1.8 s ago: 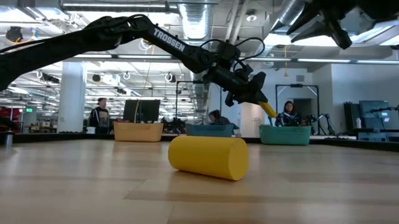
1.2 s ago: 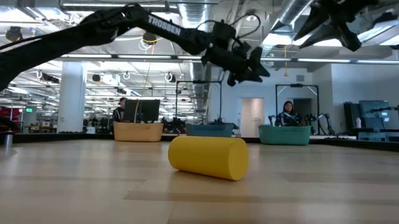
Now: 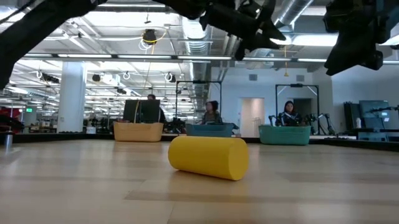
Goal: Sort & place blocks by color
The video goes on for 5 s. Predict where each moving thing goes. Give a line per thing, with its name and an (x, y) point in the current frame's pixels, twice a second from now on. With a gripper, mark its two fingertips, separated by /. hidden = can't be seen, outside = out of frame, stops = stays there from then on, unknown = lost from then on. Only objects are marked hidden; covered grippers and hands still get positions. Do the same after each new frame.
yellow cylinder block: (208, 157) (208, 157) (208, 157) (208, 157) (208, 157) (208, 157) (210, 147) (216, 103) (221, 59) (218, 41) (216, 51)
robot's left gripper: (281, 46)/(286, 40) (252, 40)/(256, 32) (224, 50)/(229, 41) (172, 15)/(173, 4) (161, 71)/(158, 63) (154, 94)/(141, 82) (159, 101)/(136, 81) (196, 66)/(186, 39) (219, 59)/(224, 30) (218, 56)/(222, 31) (217, 63)/(220, 54)
robot's right gripper: (324, 68)/(327, 75) (311, 59)/(315, 67) (296, 75)/(299, 80) (230, 15)/(232, 25) (201, 86)/(208, 105) (182, 136)/(208, 150) (211, 169)/(227, 173) (218, 92)/(225, 94) (222, 46)/(227, 48) (210, 43)/(215, 44) (210, 34)/(217, 36)

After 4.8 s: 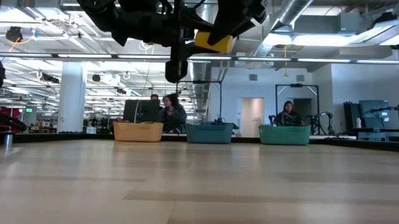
yellow cylinder block: (214, 42) (220, 64) (238, 82) (260, 93) (269, 102) (272, 114) (274, 125) (275, 130) stops
robot's left gripper: (220, 51)/(221, 40) (213, 70)/(216, 63) (251, 79)/(255, 74) (260, 98)/(264, 94) (268, 104)/(272, 100) (268, 110)/(275, 104) (266, 54)/(269, 49) (273, 12)/(273, 12) (217, 16)/(217, 16) (143, 51)/(143, 51) (123, 90)/(123, 90)
robot's right gripper: (208, 44)/(215, 45) (231, 8)/(238, 12) (271, 10)/(273, 16) (284, 33)/(288, 36) (287, 47)/(292, 50) (287, 48)/(292, 52) (285, 26)/(287, 35) (295, 3)/(293, 8) (291, 12)/(291, 13) (288, 15)/(287, 15) (288, 52)/(288, 52)

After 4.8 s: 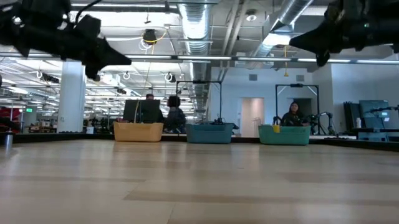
robot's left gripper: (132, 61)/(132, 61) (127, 63)/(127, 63) (118, 56)/(118, 56) (111, 46)/(111, 46) (110, 56)/(110, 56) (111, 66)/(111, 66) (107, 55)/(107, 55) (111, 64)/(111, 64) stops
robot's right gripper: (291, 41)/(291, 41) (293, 34)/(293, 34) (324, 30)/(324, 30) (325, 31)/(325, 32) (325, 41)/(325, 41) (326, 48)/(325, 49) (334, 45)/(333, 46) stops

